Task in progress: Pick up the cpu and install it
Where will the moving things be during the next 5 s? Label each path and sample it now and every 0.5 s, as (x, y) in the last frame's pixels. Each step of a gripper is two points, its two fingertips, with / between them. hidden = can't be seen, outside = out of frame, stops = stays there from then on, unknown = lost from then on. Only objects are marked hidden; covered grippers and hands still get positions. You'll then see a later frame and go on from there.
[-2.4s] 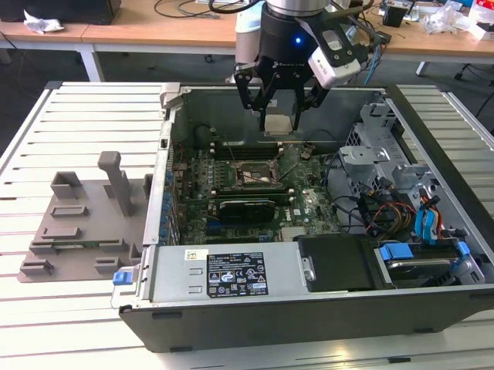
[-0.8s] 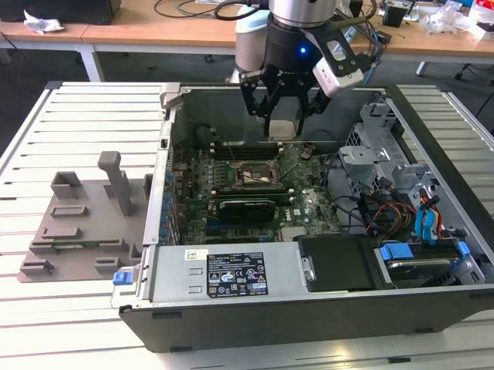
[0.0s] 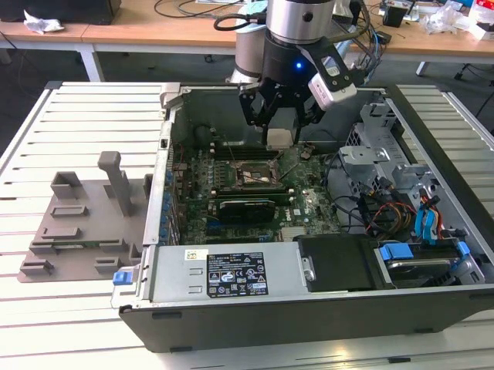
silver square CPU: (279, 139) (279, 141) (279, 144) (278, 147) (278, 147) (278, 148) stops
gripper: (292, 142)/(265, 143) (291, 144)/(265, 145) (291, 147)/(265, 148) (290, 149)/(264, 150) (290, 149)/(264, 150) (290, 149)/(264, 150) (290, 149)/(264, 150) (291, 153)/(264, 154) stops

